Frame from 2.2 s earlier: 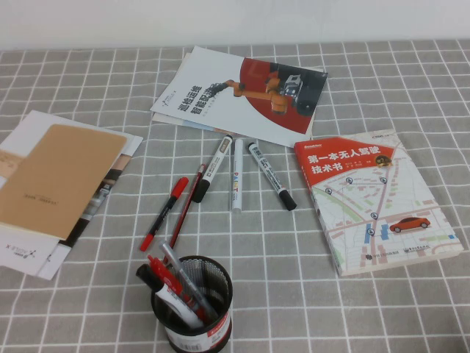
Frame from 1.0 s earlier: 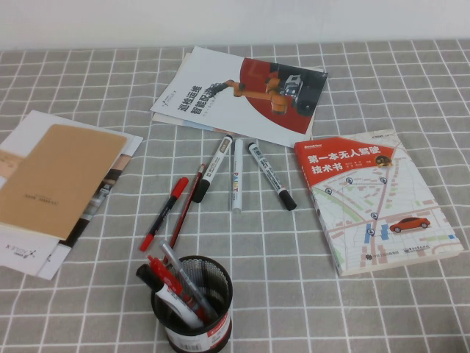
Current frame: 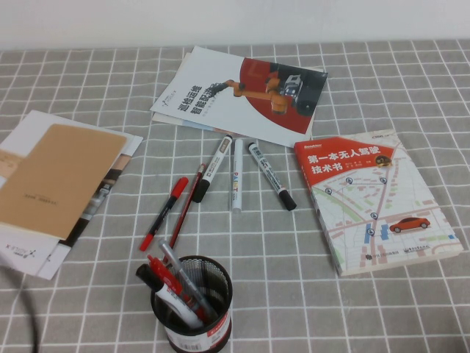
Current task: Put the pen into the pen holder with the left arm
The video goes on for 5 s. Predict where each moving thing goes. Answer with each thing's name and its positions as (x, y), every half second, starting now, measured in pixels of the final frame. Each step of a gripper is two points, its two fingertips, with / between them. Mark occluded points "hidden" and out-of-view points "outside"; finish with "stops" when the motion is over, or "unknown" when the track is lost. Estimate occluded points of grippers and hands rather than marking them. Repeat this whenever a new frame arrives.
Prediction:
black pen with red caps: (164, 213) (164, 213) (164, 213) (164, 213) (164, 213) (159, 211) (139, 182) (110, 136) (84, 121) (87, 164) (130, 202)
robot's left gripper: outside (45, 189)/(45, 189) (129, 175)/(129, 175) (166, 201)/(166, 201) (158, 195)/(171, 200) (155, 207)/(168, 212) (157, 209)/(160, 210) (136, 124)/(140, 126) (66, 133)/(72, 135) (74, 165)/(80, 166) (126, 205)/(131, 207)

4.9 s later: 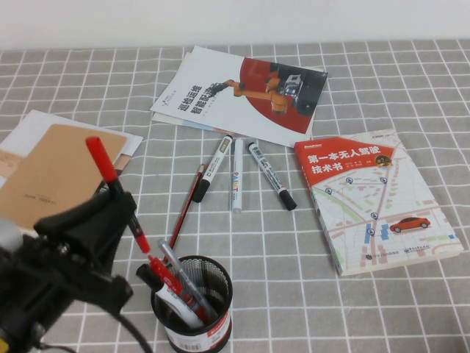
black pen with red caps: (118, 194) (175, 233) (196, 263) (193, 267) (202, 278) stops
robot's left gripper: (119, 197)/(124, 199) (175, 233)/(179, 237) (197, 264)/(201, 267) (192, 267)/(198, 271) (184, 250)/(200, 263) (119, 220)/(119, 221) (85, 236)/(85, 236) (9, 257)/(9, 257) outside outside outside

